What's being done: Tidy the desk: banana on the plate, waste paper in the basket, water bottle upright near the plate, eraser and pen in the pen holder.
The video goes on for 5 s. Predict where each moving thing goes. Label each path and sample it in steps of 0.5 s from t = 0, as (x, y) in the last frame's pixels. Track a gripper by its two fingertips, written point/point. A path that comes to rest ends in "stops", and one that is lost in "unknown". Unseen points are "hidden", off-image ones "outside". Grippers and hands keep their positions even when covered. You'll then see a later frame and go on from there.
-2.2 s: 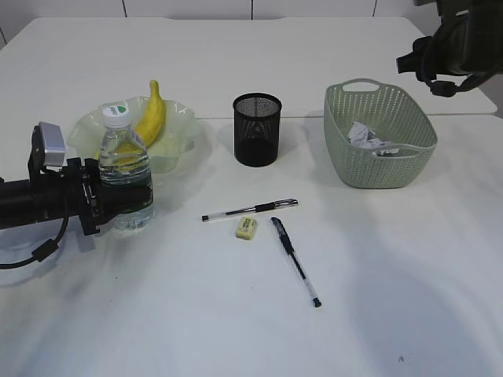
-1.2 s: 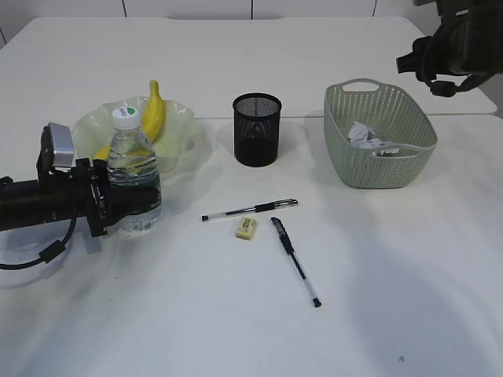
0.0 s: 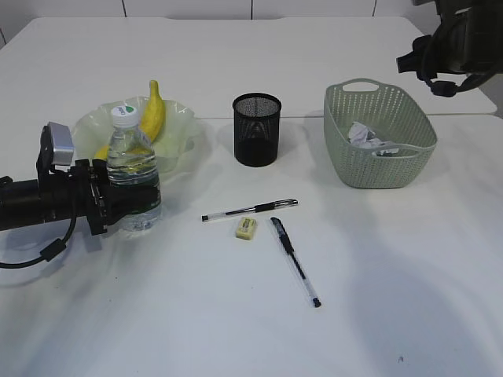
robot's left gripper: (148, 180)/(155, 195) (148, 180)/(155, 196) (148, 181)/(156, 198) (147, 185)/(156, 203) (146, 186)/(156, 204) (146, 185)/(155, 204) (144, 177)/(154, 196) (144, 175)/(155, 194) (142, 152)/(153, 171) (152, 128)/(164, 149) (148, 90)/(160, 113)

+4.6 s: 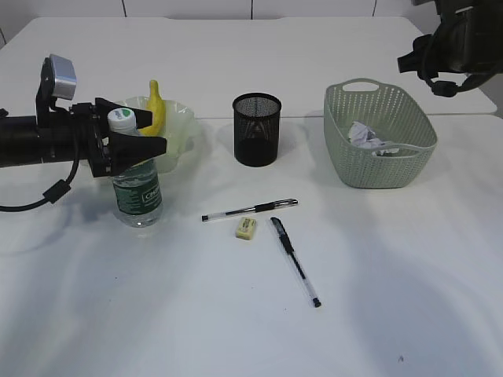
robot's left gripper: (152, 120)/(163, 142) (146, 81)/(159, 104) (125, 43)/(141, 65) (97, 6)/(115, 21) outside outside outside outside outside outside outside
robot's right gripper: (423, 59)/(461, 47) (423, 59)/(461, 47) (423, 60)/(461, 48) (421, 72)/(459, 64) (407, 49)/(447, 39) (333, 76)/(371, 60) (312, 79)/(354, 69) (293, 94)/(334, 89) (286, 169)/(324, 160) (292, 225)/(329, 214) (308, 224)/(345, 212)

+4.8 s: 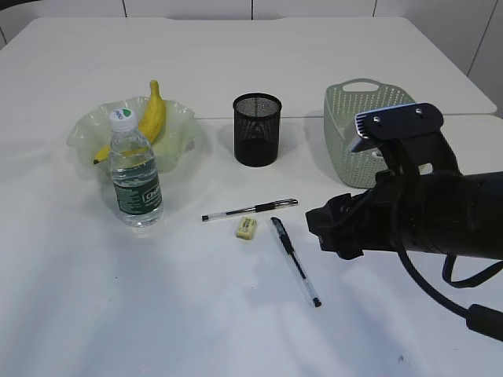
robot's left gripper: outside outside outside outside outside outside outside outside outside (35, 8)/(44, 7) (35, 33)/(44, 36)
robot's right gripper: (304, 227)/(340, 213) (298, 227)/(335, 216) (293, 245)/(326, 224) (291, 250)/(322, 224) (286, 281)/(311, 243) (362, 324)/(384, 282) (349, 208)/(385, 182) (336, 198)/(377, 180) (296, 171)/(343, 168) (269, 154)/(314, 155) (235, 167)/(278, 175)

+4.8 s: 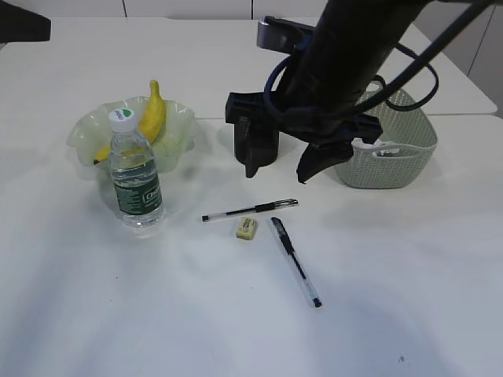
robot's left gripper: (35, 24)/(45, 26) (37, 37)/(46, 40) (43, 44)/(50, 46) (48, 49)/(53, 51) (49, 52)/(53, 54) (47, 60)/(52, 62) (47, 61)/(51, 63) (47, 61)/(51, 63) (47, 62)/(51, 64) (47, 62)/(51, 64) (46, 66)/(50, 68)
robot's right gripper: (249, 171)/(293, 175) (225, 180)/(267, 191) (220, 197)/(258, 210) (217, 207)/(252, 221) (214, 208)/(248, 222) (228, 216)/(261, 228) (230, 221)/(263, 233) (228, 216)/(260, 229) (229, 218)/(261, 230) (233, 222)/(266, 233) (242, 227)/(275, 236)

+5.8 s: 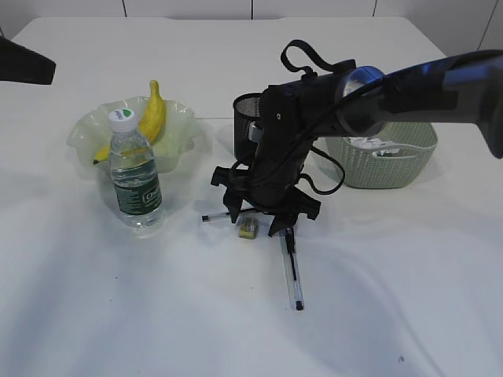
small yellow eraser: (248, 228) (251, 228) (259, 229) (265, 229) (268, 230) (261, 212) (244, 157) (242, 97) (261, 63) (275, 60) (272, 68)
robot's right gripper: (234, 222)/(266, 233) (244, 227)/(277, 235) (247, 228)/(281, 235) (253, 229)/(275, 233) (257, 230)/(271, 233) (252, 215)/(264, 217) (233, 160)/(245, 163) (234, 86)/(247, 88) (250, 53)/(263, 53) (270, 53)/(282, 53) (263, 66)/(275, 66)

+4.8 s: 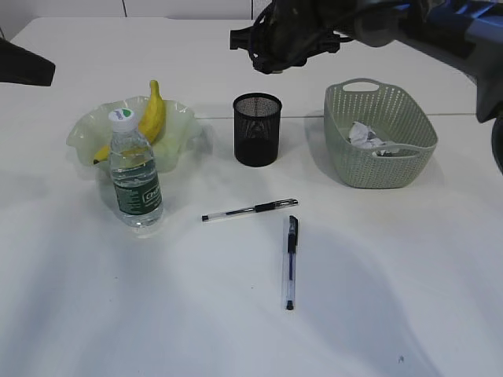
small yellow eraser: (274, 67) (270, 70) (266, 72) (263, 73) (263, 73) (261, 90) (260, 111) (258, 133) (258, 139) stops
robot's right gripper: (268, 61)/(280, 61) (260, 64)/(271, 65) (257, 67)/(268, 68) (254, 67)/(266, 69) (252, 67)/(266, 69) (251, 67)/(266, 70) (252, 68)/(267, 71) (282, 84)/(298, 84) (281, 115)/(299, 116) (244, 128)/(261, 131) (237, 129)/(264, 134)

